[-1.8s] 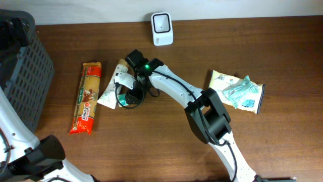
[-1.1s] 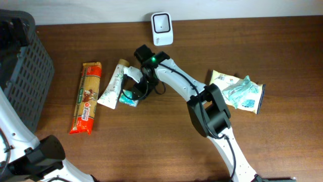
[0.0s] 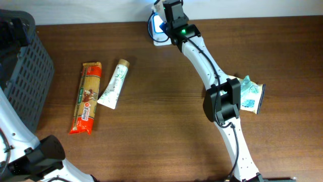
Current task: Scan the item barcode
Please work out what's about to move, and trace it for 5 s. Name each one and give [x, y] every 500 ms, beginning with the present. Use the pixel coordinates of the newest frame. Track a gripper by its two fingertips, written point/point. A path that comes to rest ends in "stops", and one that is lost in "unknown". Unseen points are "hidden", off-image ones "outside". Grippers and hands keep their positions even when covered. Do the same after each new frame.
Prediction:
white tube with gold cap: [114, 85] [114, 85] [114, 85] [122, 86] [142, 90] [161, 93] [170, 77] hidden [180, 22] [213, 51] [219, 78]
robot's right gripper: [169, 16]/[169, 16] [236, 61]/[236, 61] [140, 56]/[152, 55] [114, 80]/[115, 80] [181, 75]/[181, 74] [148, 82]/[162, 71] [167, 100]/[169, 99] [178, 19]/[178, 19] [182, 24]/[182, 24] [211, 56]/[212, 56] [191, 55]/[203, 57]

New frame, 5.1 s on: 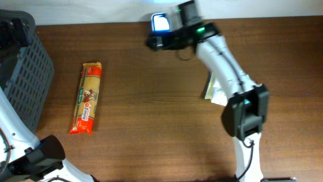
orange spaghetti packet: [87, 98] [89, 98] [112, 97] [147, 96] [141, 105] [139, 106] [145, 100] [150, 95] [167, 53] [173, 31] [188, 35]
robot's right gripper: [149, 44]/[167, 43] [84, 98]/[97, 96] [140, 83]/[140, 83] [132, 107]/[142, 97] [151, 101]/[160, 95] [138, 108]/[138, 108] [156, 91]/[159, 87] [153, 105]/[161, 95] [170, 62]/[170, 62] [165, 32]/[165, 31] [183, 34]/[183, 34]

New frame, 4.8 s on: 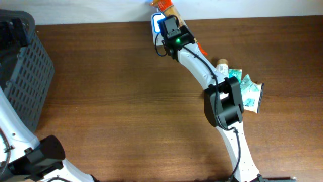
orange spaghetti packet: [179, 27] [201, 47] [222, 66] [235, 77] stops
robot's left gripper: outside/[26, 30] outside/[26, 30] outside/[26, 30] outside/[26, 30] outside/[26, 30] outside/[26, 30] outside/[26, 30] [39, 57]/[75, 59] [78, 115]/[106, 116] stops
robot's right gripper: [184, 34]/[185, 34] [175, 44]/[175, 43] [235, 69]/[242, 70] [251, 39]/[285, 44] [260, 80]/[295, 82] [234, 107]/[260, 108] stops

